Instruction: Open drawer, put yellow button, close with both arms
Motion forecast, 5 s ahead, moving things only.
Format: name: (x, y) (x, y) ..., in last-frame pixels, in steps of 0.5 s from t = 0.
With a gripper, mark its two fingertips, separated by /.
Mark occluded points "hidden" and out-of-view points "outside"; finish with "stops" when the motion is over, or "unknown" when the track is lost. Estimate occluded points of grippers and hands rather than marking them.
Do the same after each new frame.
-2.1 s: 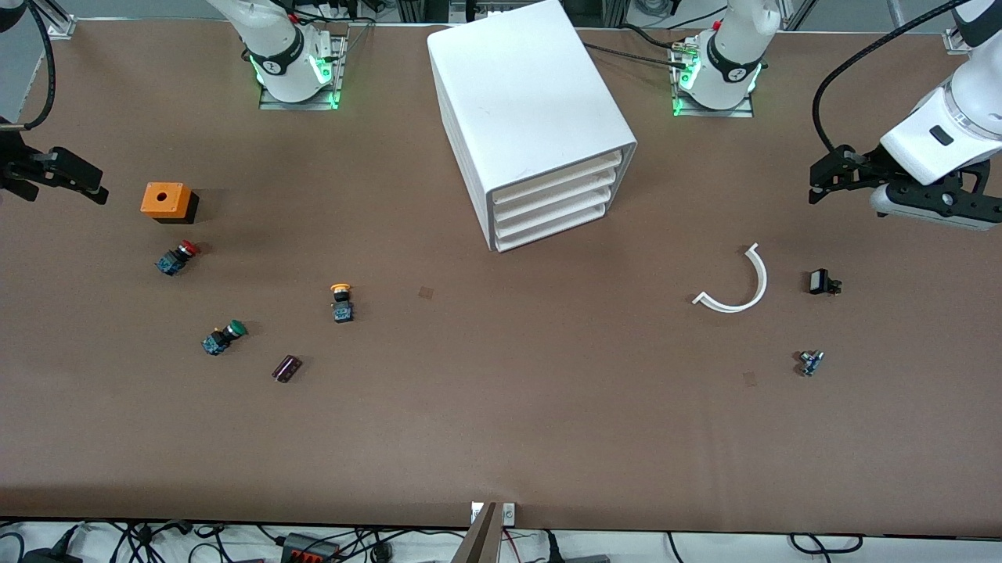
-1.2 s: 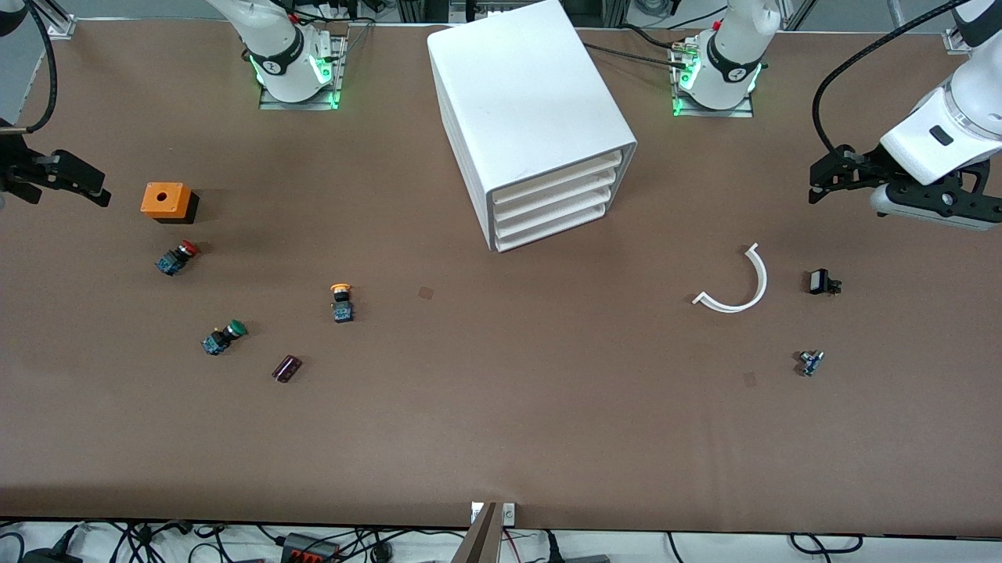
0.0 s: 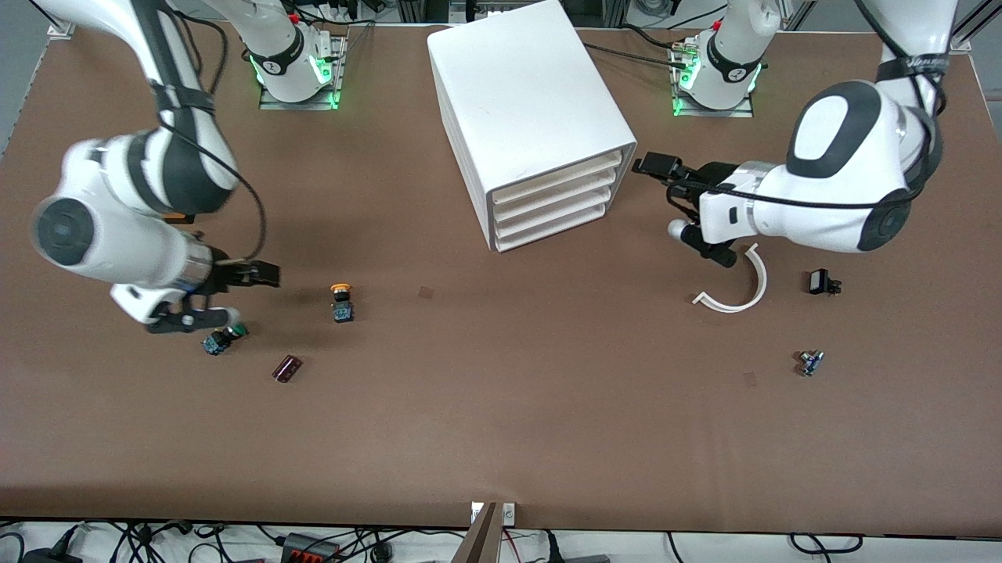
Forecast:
yellow push button: (341, 302) (341, 302) (341, 302) (341, 302) (341, 304) (341, 315) (368, 308) (458, 265) (522, 228) (555, 216) (563, 211)
white drawer: (531, 108) (531, 108) (531, 108) (531, 108) (535, 118) (552, 165) (559, 183) stops
robot's left gripper: (634, 167)/(667, 190) (595, 186)/(615, 212) (579, 172)/(589, 195) (570, 171)/(574, 180) (572, 182)/(574, 187) (598, 230)/(600, 235) (602, 242)/(608, 256) (644, 232)/(662, 254) (701, 232)/(743, 249) (738, 250)/(790, 264) (736, 254)/(789, 264)
robot's right gripper: (228, 288)/(276, 283) (298, 300)/(342, 295) (312, 303)/(354, 298) (320, 307)/(360, 302) (333, 307)/(351, 304) (325, 325)/(346, 323) (347, 325)/(370, 319) (447, 272)/(471, 264) (512, 234)/(535, 226) (541, 224)/(563, 217) (549, 219)/(570, 211)

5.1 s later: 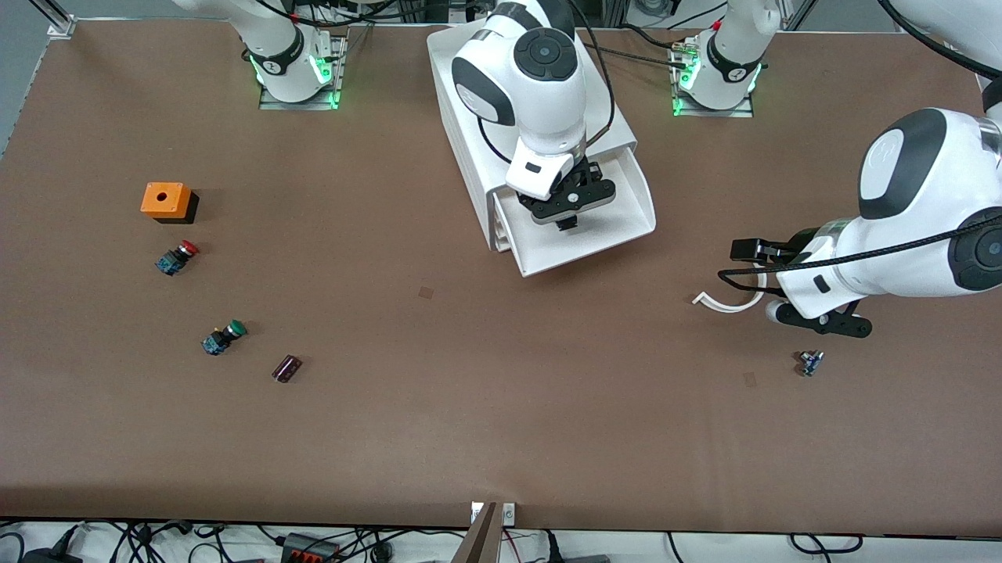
yellow push button: (565, 210) (569, 213) (570, 214) (570, 214) (570, 214) (569, 213) (563, 199) (554, 178) hidden hidden hidden
white drawer: (559, 183) (559, 183) (559, 183) (559, 183) (559, 183) (558, 181) (552, 167) (539, 133) (532, 111) stops
robot's left gripper: (736, 254)/(789, 264) (736, 255)/(789, 263) (732, 255)/(786, 262) (707, 275)/(760, 272) (637, 288)/(685, 276) (586, 276)/(631, 263) (570, 248)/(614, 236) (559, 220)/(604, 211) (552, 204)/(597, 195) (548, 198)/(592, 190) (561, 207)/(607, 198)
robot's right gripper: (550, 216)/(572, 210) (557, 220)/(578, 214) (537, 228)/(587, 216) (437, 249)/(496, 246) (254, 302)/(313, 306) (175, 297)/(232, 306) (89, 270)/(147, 283) (10, 242)/(76, 247) (12, 239)/(79, 242) (28, 222)/(93, 225) (35, 209)/(99, 212)

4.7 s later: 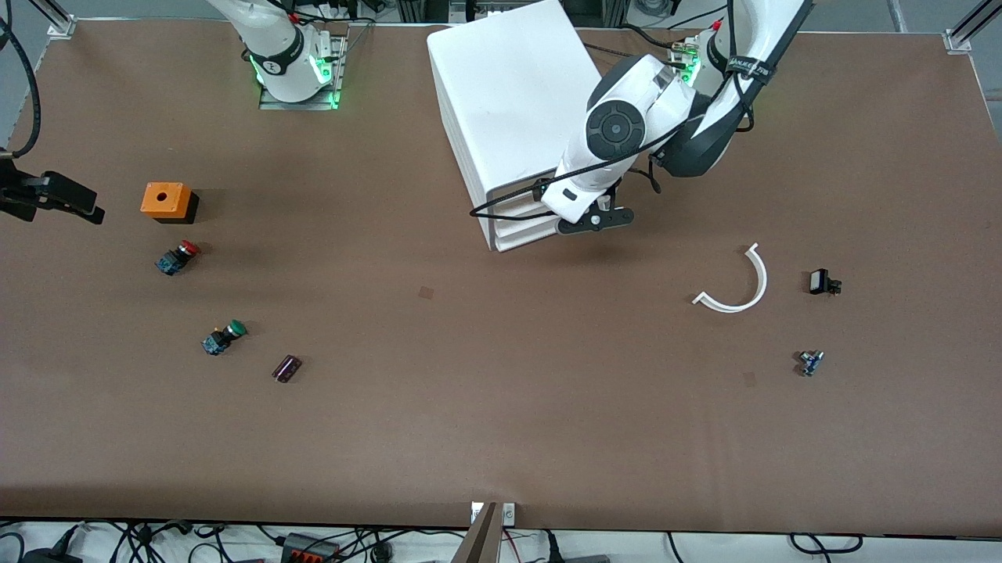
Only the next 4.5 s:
robot's left gripper: (548, 197)/(592, 189) (606, 227)/(656, 220) (735, 245)/(793, 254) (816, 218)/(881, 229) (807, 193)/(871, 203) stops
robot's right gripper: (35, 215)/(98, 218) (37, 206)/(101, 209) (42, 199)/(105, 202) (39, 197)/(103, 200) (41, 197)/(105, 200) stops

